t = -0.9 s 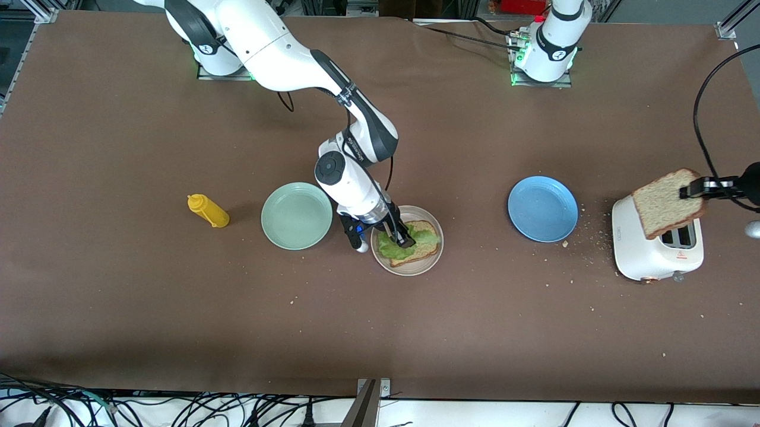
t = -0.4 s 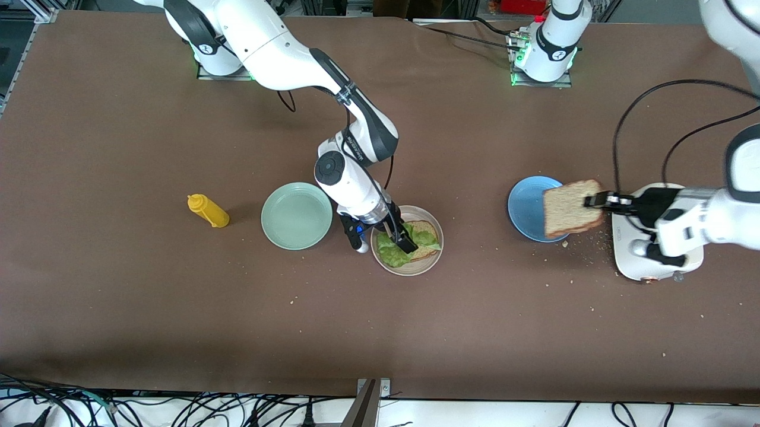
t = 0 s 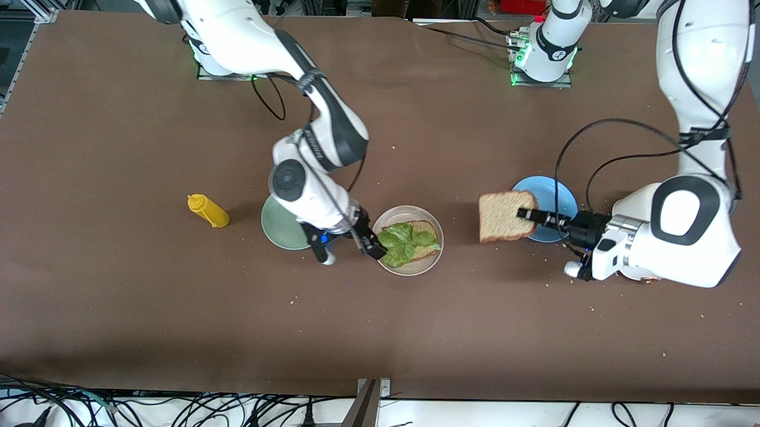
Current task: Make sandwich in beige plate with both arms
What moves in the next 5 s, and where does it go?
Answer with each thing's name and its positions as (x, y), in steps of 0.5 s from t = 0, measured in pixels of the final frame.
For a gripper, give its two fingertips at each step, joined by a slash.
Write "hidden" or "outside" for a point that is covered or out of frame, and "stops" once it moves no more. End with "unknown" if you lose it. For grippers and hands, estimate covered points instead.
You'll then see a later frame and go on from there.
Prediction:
bread slice: (506, 216) (459, 232) (415, 231) (407, 231) (401, 230) (402, 229) stops
robot's left gripper: (519, 210)/(521, 211) (471, 230)/(472, 231) (422, 225)/(423, 226) (404, 221)/(406, 221) (405, 224)/(407, 224) (413, 229)/(431, 231) (487, 238)/(513, 239) (589, 230)/(622, 229) (628, 207)/(666, 205) (645, 186)/(692, 185) (638, 157)/(686, 157)
robot's right gripper: (368, 224)/(384, 250) (272, 205)/(302, 225) (175, 205)/(215, 209) (164, 206)/(208, 204) (165, 209)/(209, 206) (164, 211)/(207, 207) (158, 213)/(201, 206) (147, 216)/(190, 208) (137, 209)/(182, 201) stops

